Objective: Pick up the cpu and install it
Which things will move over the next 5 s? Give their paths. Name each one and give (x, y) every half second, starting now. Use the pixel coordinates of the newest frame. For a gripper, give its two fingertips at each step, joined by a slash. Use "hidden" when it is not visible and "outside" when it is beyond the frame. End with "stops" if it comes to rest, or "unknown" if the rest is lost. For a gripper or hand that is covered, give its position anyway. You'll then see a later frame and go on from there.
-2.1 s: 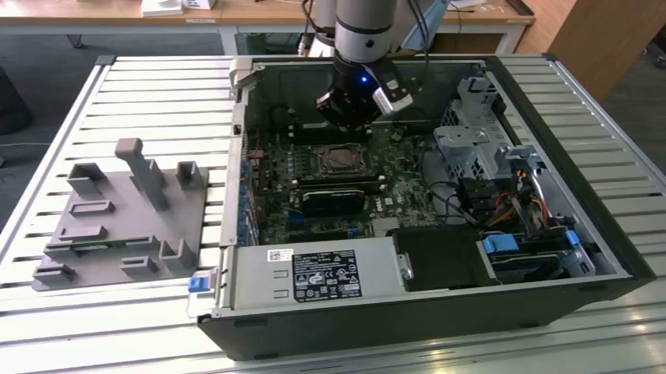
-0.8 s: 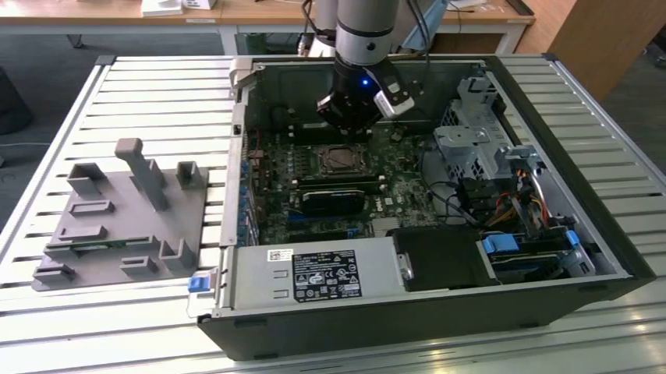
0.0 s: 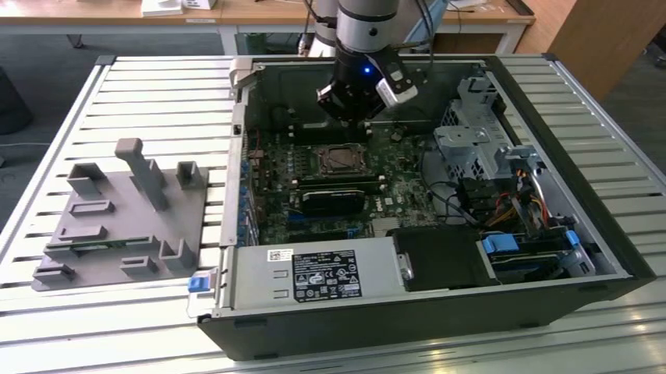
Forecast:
gripper: (350, 140)/(350, 140) (351, 136)/(350, 136) (351, 137)/(351, 137) (352, 143)/(352, 143) (354, 151)/(354, 151) (353, 155)/(352, 155) (352, 153)/(351, 153) (352, 156)/(352, 156) (352, 161)/(352, 161) (347, 163)/(347, 163) (347, 169)/(346, 169)

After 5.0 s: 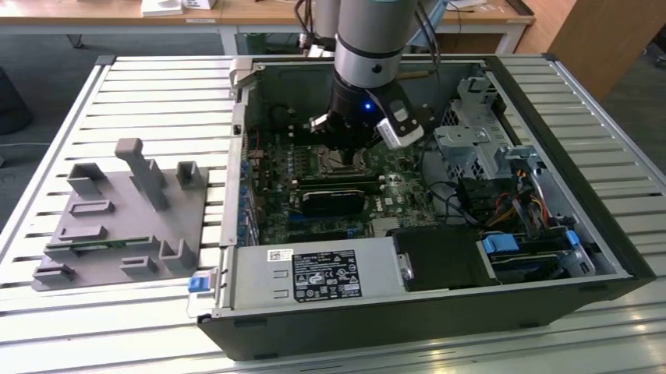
gripper: (347, 169)/(346, 169) (343, 172)/(342, 172) (340, 175)/(339, 175) (339, 179)/(338, 179) (337, 180)/(337, 180) (334, 178)/(334, 178) (332, 181)/(332, 181) (328, 183)/(328, 183) (327, 183)/(327, 183) (326, 181)/(325, 181) (321, 182)/(320, 182)

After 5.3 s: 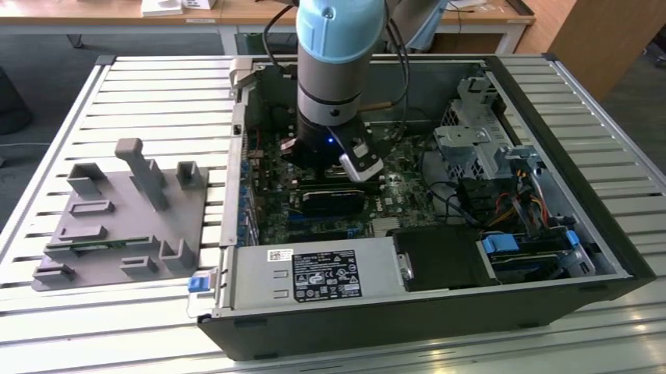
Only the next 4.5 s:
gripper: (320, 181)/(319, 181) (319, 180)/(319, 180) (319, 180)/(319, 180) (319, 181)/(319, 181) (319, 181)/(319, 181) (319, 180)/(318, 180) (319, 176)/(318, 176) (319, 171)/(319, 171) (319, 167)/(319, 167) (319, 161)/(319, 161)

